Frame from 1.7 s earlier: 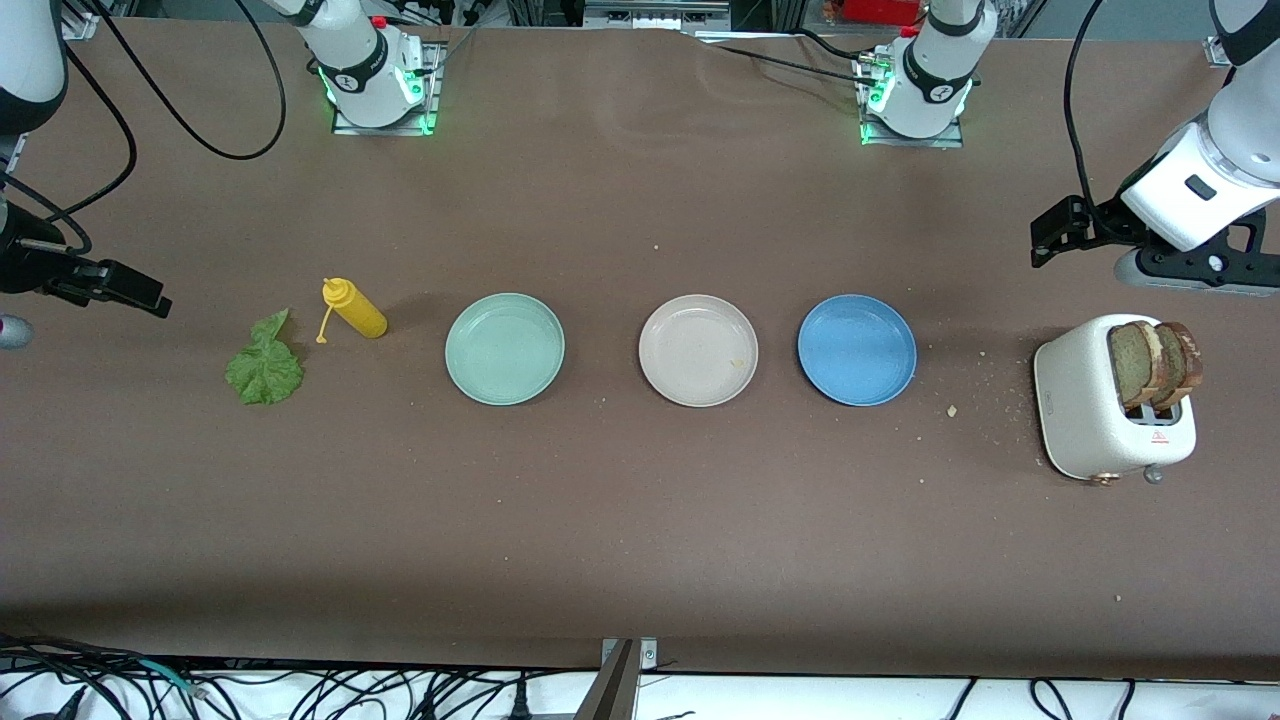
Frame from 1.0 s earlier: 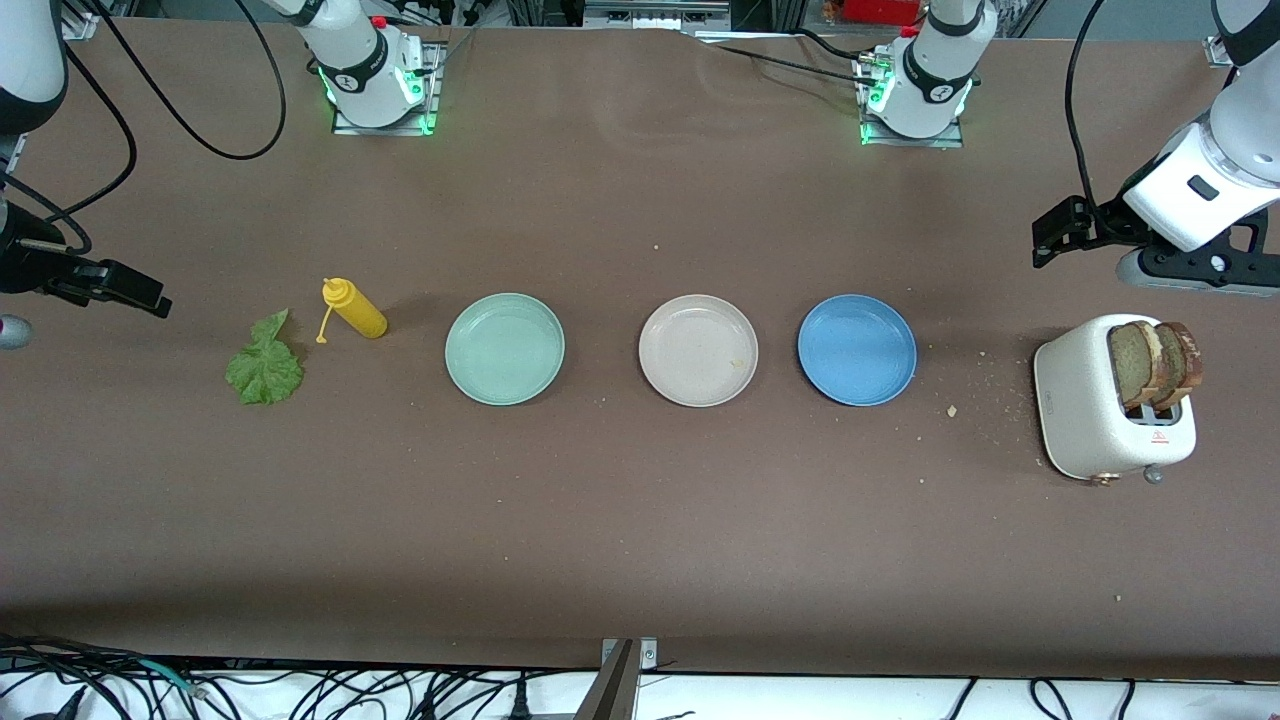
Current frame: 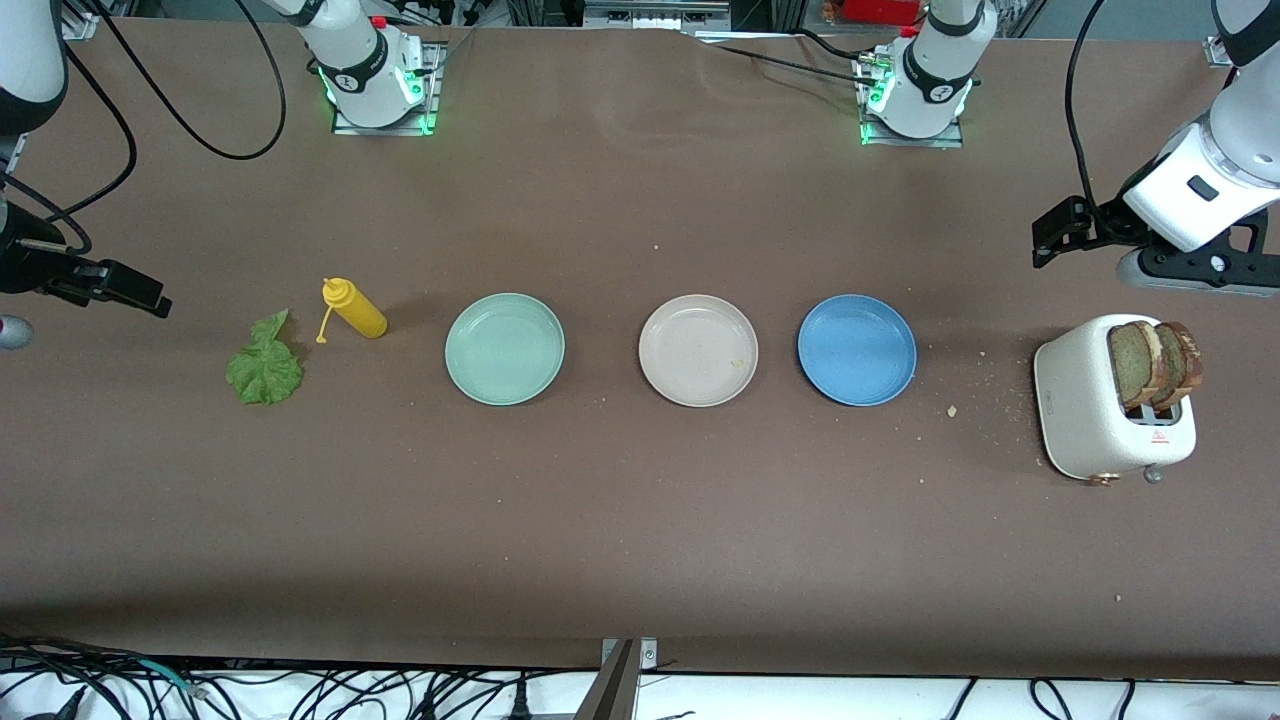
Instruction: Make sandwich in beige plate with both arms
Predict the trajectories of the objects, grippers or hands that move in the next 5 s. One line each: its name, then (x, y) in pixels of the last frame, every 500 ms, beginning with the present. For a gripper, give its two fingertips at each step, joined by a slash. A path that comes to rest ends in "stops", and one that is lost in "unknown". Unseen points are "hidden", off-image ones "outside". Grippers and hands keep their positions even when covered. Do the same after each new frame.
robot's left gripper: (1038, 259)/(1119, 267) (1038, 259)/(1119, 267) (1038, 259)/(1119, 267) (1038, 259)/(1119, 267) (1040, 260)/(1121, 267) (1040, 260)/(1121, 267) (1065, 275)/(1145, 282) (1111, 353)/(1188, 359) (1108, 369)/(1179, 380) (1104, 361)/(1169, 371) (1138, 363)/(1155, 366)

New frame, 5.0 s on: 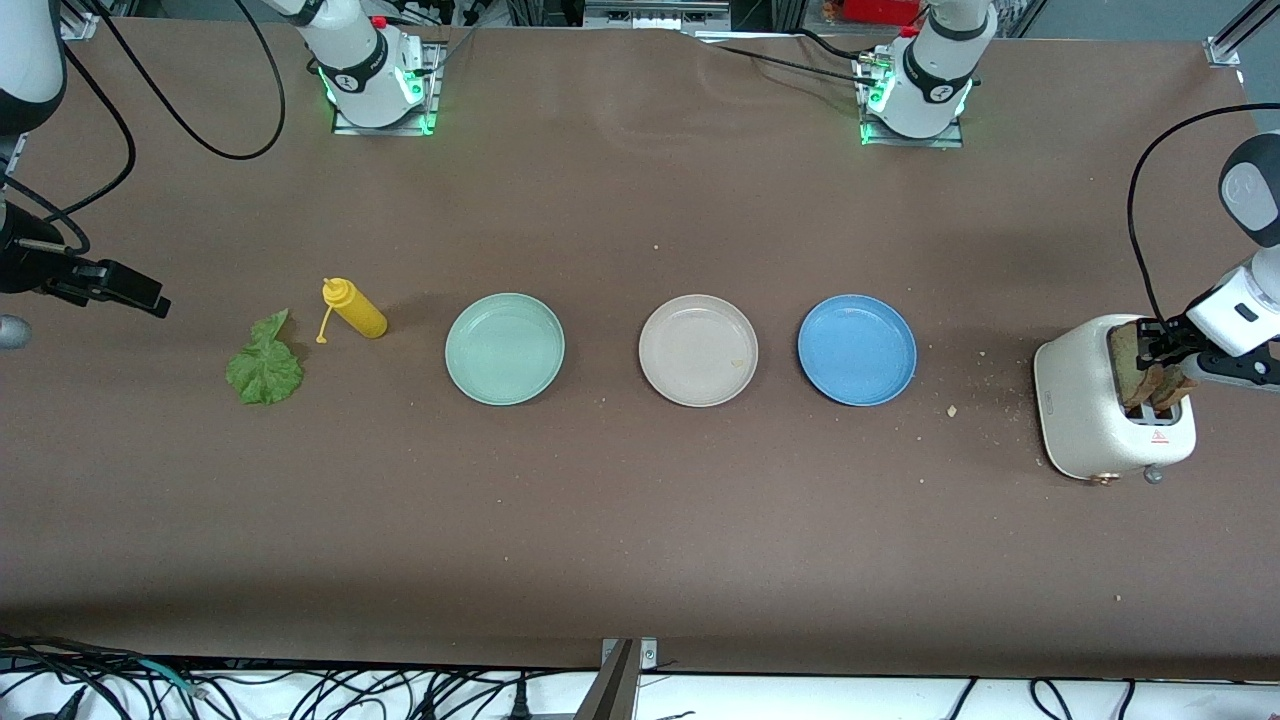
bread slice: (1134, 364) (1143, 345) (1054, 333) (866, 335) (719, 337) (692, 347) (695, 357) stops
robot's left gripper: (1140, 363)/(1154, 365) (1199, 338)/(1206, 340) (1086, 328)/(1092, 331) (859, 325)/(863, 328) (738, 346)/(741, 348) (716, 357)/(717, 359) (723, 383)/(735, 402) (776, 398)/(806, 436) (866, 391)/(918, 424) (1019, 367)/(1093, 388) (1049, 275)/(1133, 295)
robot's right gripper: (90, 299)/(162, 309) (90, 299)/(162, 309) (89, 299)/(161, 309) (88, 291)/(159, 301) (111, 296)/(171, 266) (172, 311)/(202, 257) (241, 314)/(260, 260) (278, 321)/(294, 268) (314, 322)/(327, 271) (337, 331)/(350, 281) (366, 334)/(375, 301)

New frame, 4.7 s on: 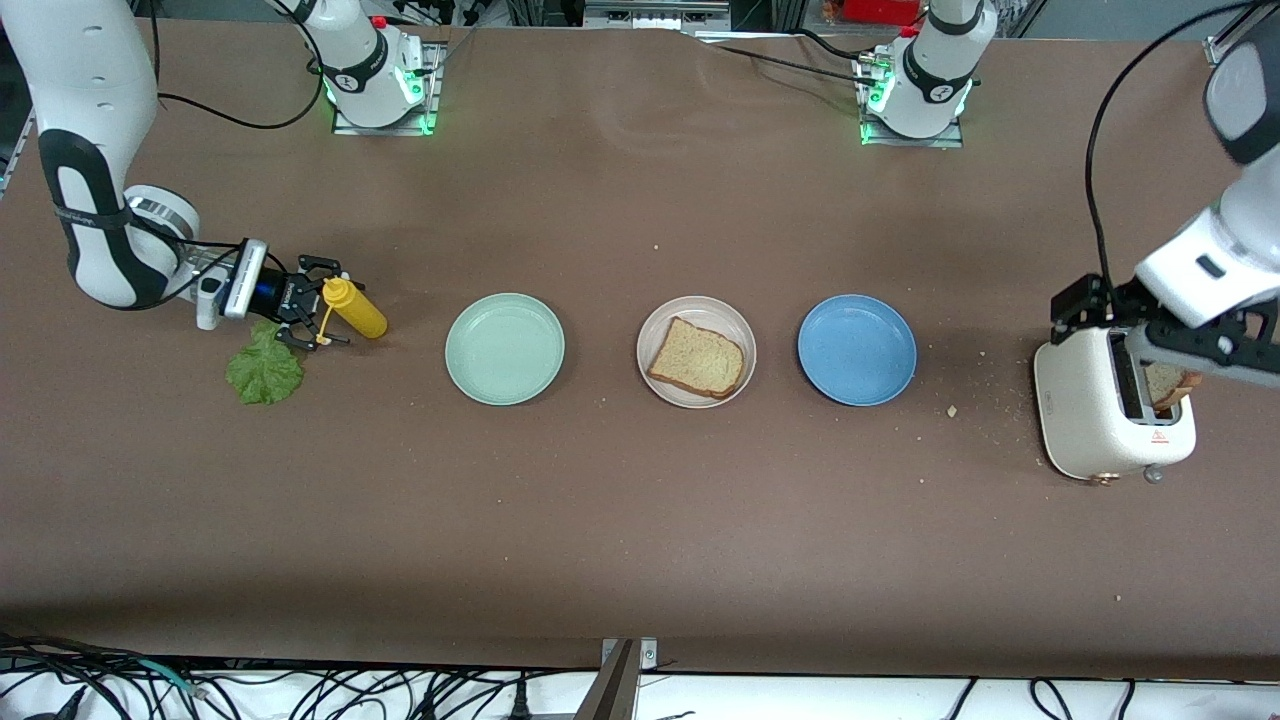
yellow mustard bottle: (354, 308) (348, 332) (351, 372) (388, 406) (467, 399) (544, 374) (576, 357) (571, 351) (498, 366) (426, 381) (383, 373)
robot's left gripper: (1056, 334)/(1137, 353) (1043, 249)/(1123, 270) stops
robot's right gripper: (351, 337)/(365, 288) (366, 337)/(372, 317) (367, 384)/(370, 374) (391, 415)/(393, 410) (456, 410)/(459, 404) (530, 377)/(533, 373) (564, 350)/(565, 346) (574, 352)/(575, 349) (552, 365)/(554, 361) (428, 385)/(432, 379) (329, 373)/(332, 367)

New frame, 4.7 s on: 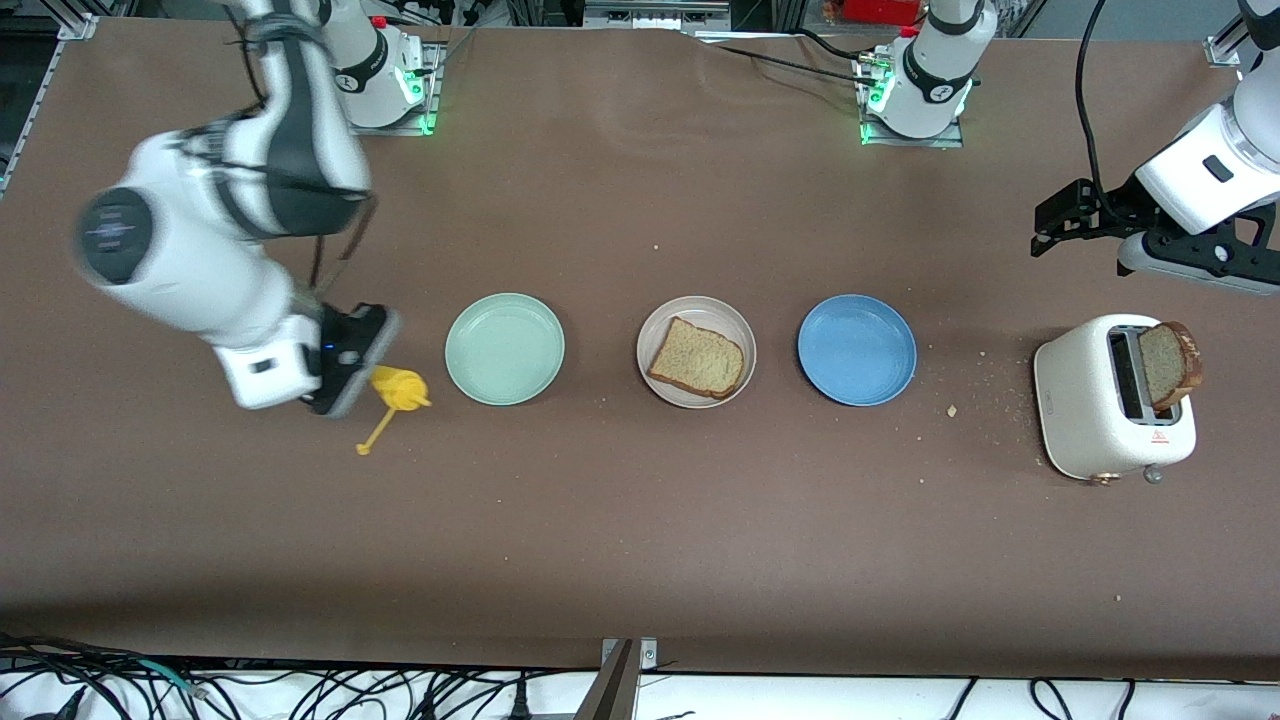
yellow mustard bottle: (394, 388) (374, 362) (354, 336) (340, 318) (350, 325) stops
robot's left gripper: (1036, 249)/(1115, 267) (1035, 250)/(1114, 268) (1035, 250)/(1113, 268) (1035, 250)/(1113, 268) (1039, 250)/(1119, 268) (1040, 251)/(1120, 268) (1042, 251)/(1121, 268) (1052, 254)/(1131, 269) (1067, 256)/(1146, 270) stops
robot's right gripper: (377, 379)/(381, 373) (320, 361)/(323, 355) (348, 338)/(349, 332) (359, 322)/(361, 317) (369, 330)/(370, 325) (367, 340)/(372, 323) (343, 353)/(357, 308) (254, 354)/(269, 307) (208, 381)/(239, 351) (224, 379)/(267, 368) (241, 374)/(276, 369)

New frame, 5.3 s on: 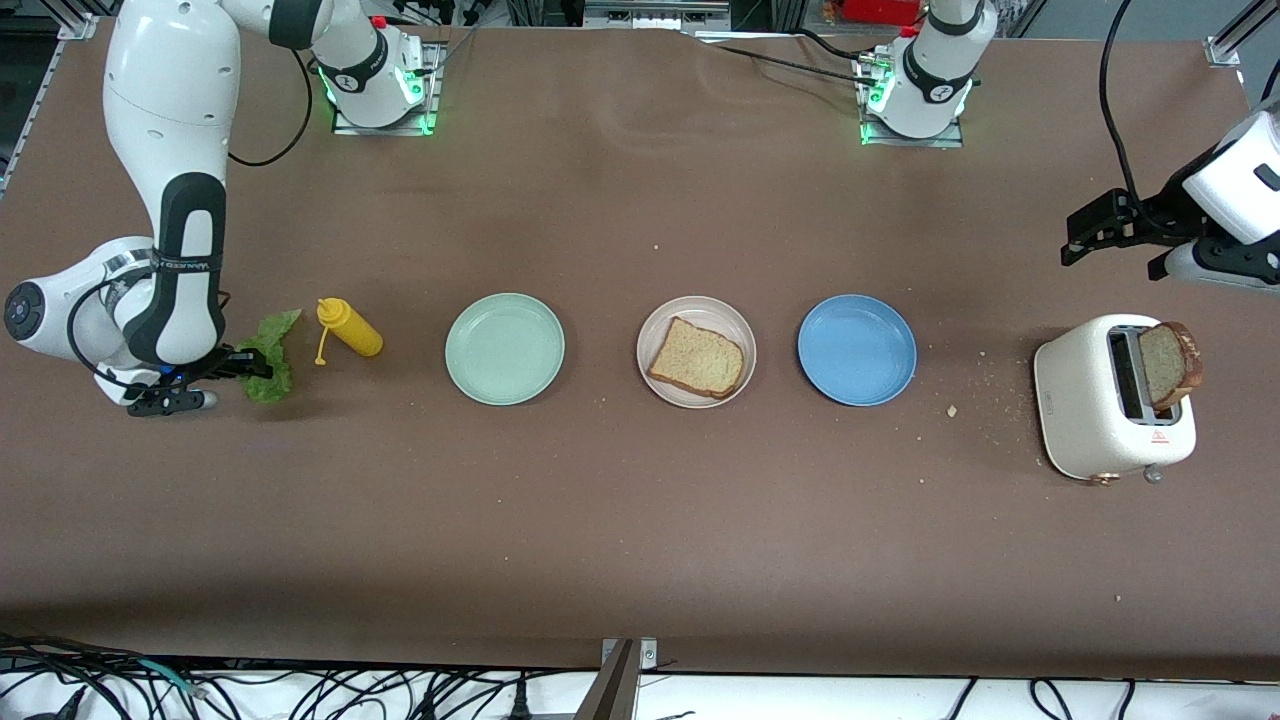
green lettuce leaf: (266, 358) (234, 348) (202, 338) (369, 349) (537, 360) (699, 369) (703, 359) (687, 368) stops
robot's right gripper: (253, 374)/(270, 371) (219, 369)/(223, 368) (192, 358)/(196, 358) (349, 375)/(353, 377) (582, 391)/(585, 395) (675, 374)/(677, 378) (682, 358)/(685, 361) (668, 350)/(687, 373) (597, 337)/(632, 379) (462, 314)/(508, 355) (360, 310)/(410, 349)

